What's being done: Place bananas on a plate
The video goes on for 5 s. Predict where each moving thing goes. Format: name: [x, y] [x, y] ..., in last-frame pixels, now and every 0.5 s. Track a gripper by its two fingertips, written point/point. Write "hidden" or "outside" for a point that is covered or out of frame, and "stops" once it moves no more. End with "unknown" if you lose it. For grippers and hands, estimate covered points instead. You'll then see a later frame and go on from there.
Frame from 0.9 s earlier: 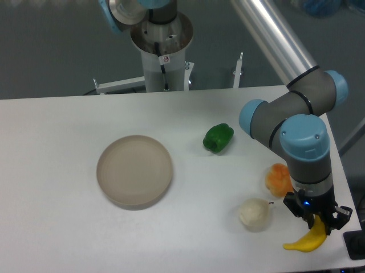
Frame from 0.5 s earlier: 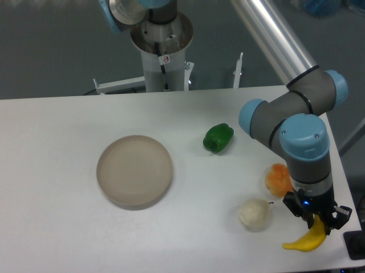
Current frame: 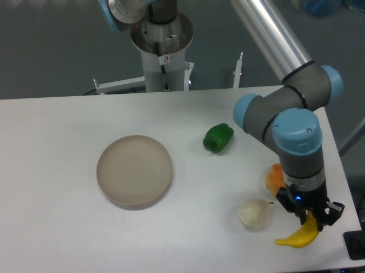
yellow banana: [307, 221] [259, 210] [219, 194] [178, 179] [147, 172] [142, 173] stops
gripper: [321, 229]/[305, 224] [275, 216]/[260, 211] [203, 190]/[189, 187] [169, 180]/[157, 176] [155, 178]/[144, 174] [150, 177]/[138, 173] [150, 179]/[138, 175] [151, 179]/[138, 175] [161, 179]/[133, 170] [192, 183]/[161, 177] [234, 185]/[203, 174]

